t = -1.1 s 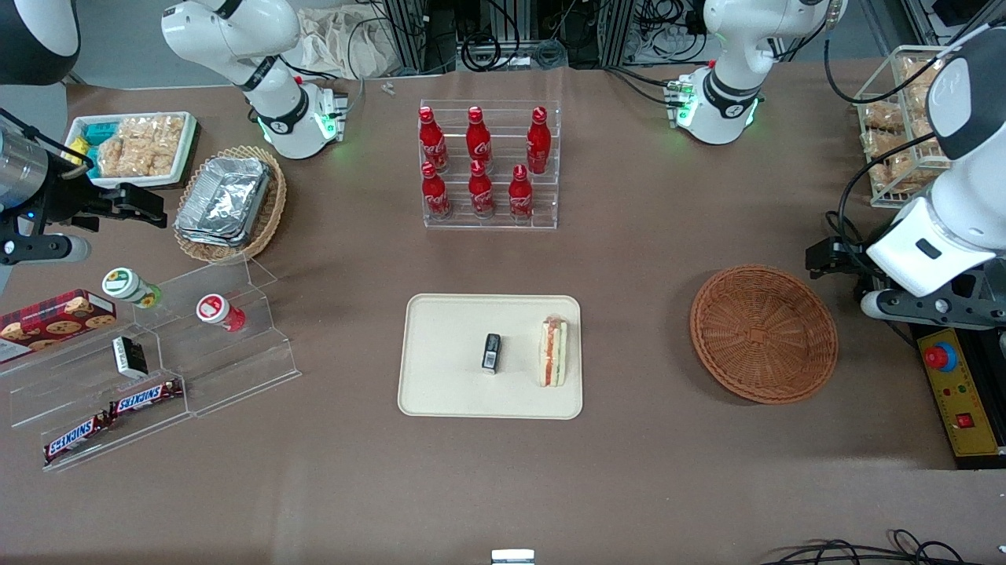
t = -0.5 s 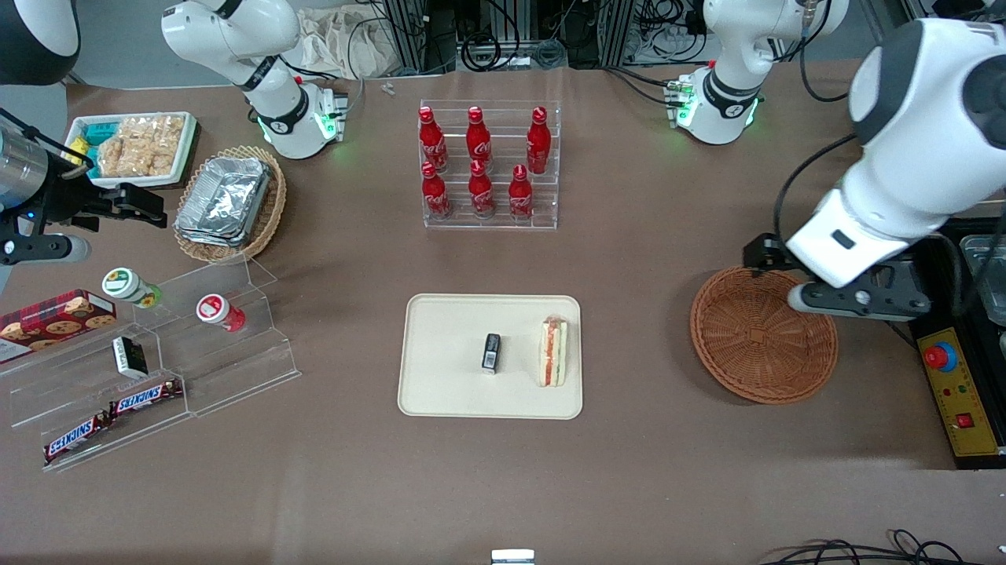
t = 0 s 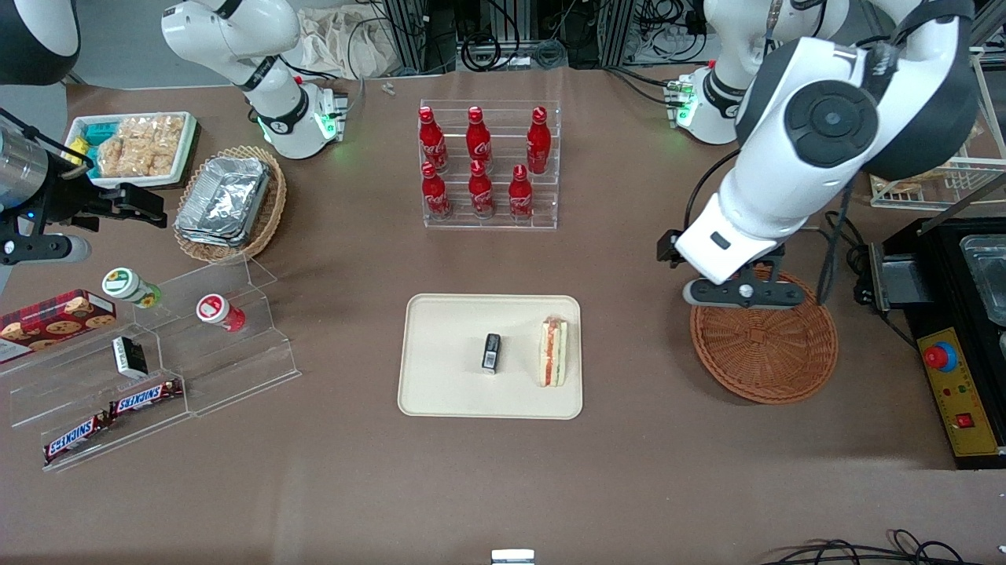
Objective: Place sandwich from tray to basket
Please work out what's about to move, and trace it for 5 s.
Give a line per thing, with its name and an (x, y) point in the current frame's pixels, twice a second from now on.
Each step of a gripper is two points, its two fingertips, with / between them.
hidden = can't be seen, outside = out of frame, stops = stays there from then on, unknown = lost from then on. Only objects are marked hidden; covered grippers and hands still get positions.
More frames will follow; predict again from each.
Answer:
triangular sandwich: (553, 352) (553, 352) (553, 352) (553, 352) (553, 352) (557, 353) (604, 366) (704, 366) (756, 353) stops
gripper: (670, 272)/(731, 274) (612, 289)/(667, 295) (558, 348)/(606, 345) (533, 353)/(578, 349) (528, 351)/(570, 348) (544, 351)/(562, 350) (593, 363)/(603, 361) (716, 372)/(723, 367) (773, 359)/(777, 353) (760, 356)/(763, 350) (760, 367)/(773, 344)

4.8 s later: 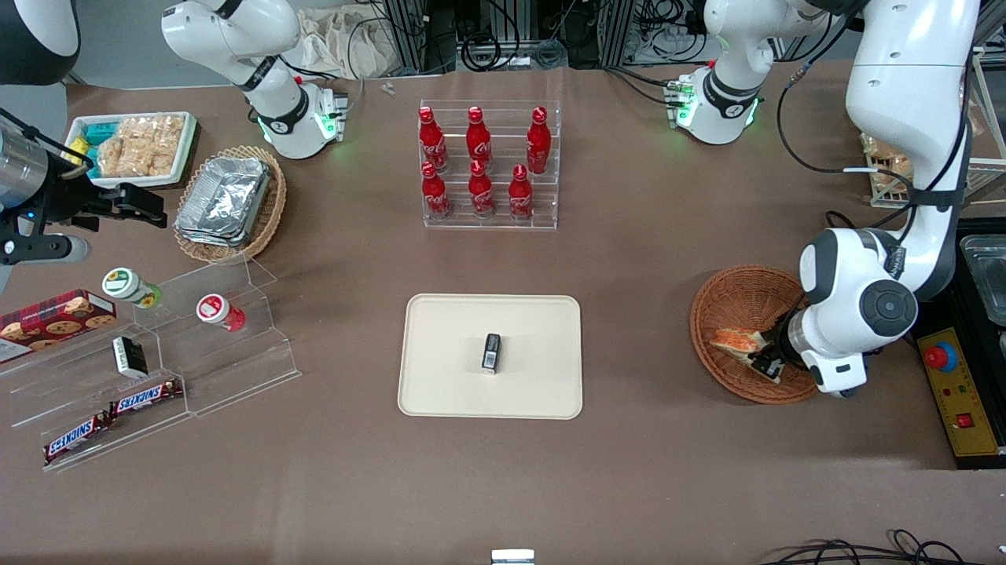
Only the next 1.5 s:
gripper: (760, 363)/(769, 344) (768, 378)/(794, 346) (783, 343)/(828, 325) (816, 345)/(871, 336)

